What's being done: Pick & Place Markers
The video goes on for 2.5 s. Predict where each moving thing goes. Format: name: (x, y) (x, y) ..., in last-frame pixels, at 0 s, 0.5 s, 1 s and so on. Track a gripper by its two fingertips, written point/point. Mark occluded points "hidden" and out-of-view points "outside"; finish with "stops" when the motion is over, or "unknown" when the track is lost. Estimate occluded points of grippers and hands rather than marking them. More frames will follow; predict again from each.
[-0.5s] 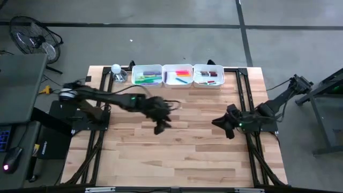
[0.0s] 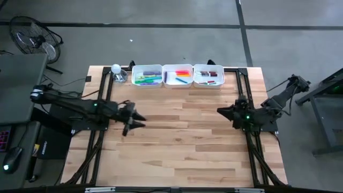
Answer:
robot's left gripper: (147, 121)/(146, 126) (132, 113)/(130, 119) (132, 110)/(131, 115) stops

